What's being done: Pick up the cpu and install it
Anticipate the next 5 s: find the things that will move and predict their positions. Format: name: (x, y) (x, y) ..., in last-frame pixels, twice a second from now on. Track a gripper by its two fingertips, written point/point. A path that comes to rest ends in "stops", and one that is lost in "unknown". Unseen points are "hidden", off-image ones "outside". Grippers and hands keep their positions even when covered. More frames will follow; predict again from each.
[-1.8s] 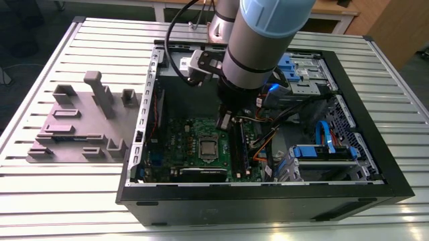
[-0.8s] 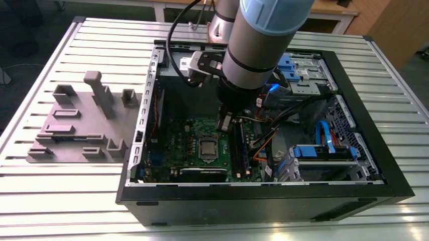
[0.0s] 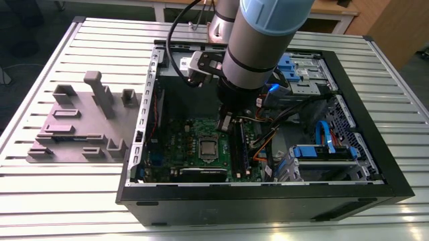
gripper: (224, 127)/(224, 128) (224, 128)/(224, 128) (225, 127)/(225, 128) (225, 128)/(225, 128) (225, 129)/(225, 129) (225, 131)/(225, 131) (226, 132)/(225, 132) (225, 134)/(225, 135) (225, 136)/(225, 136) (225, 138)/(225, 138) (225, 140)/(225, 140)

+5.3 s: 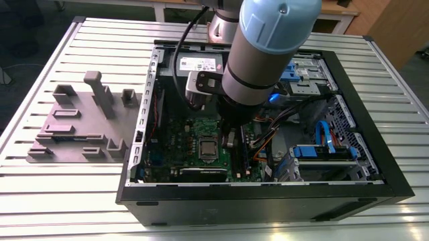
gripper: (225, 141)/(225, 141) (225, 143)/(225, 143) (225, 144)/(225, 144) (225, 145)/(225, 145) (225, 148)/(225, 148) (225, 149)/(225, 149) (225, 150)/(225, 150) (225, 150)/(225, 150) (225, 151)/(225, 151) stops

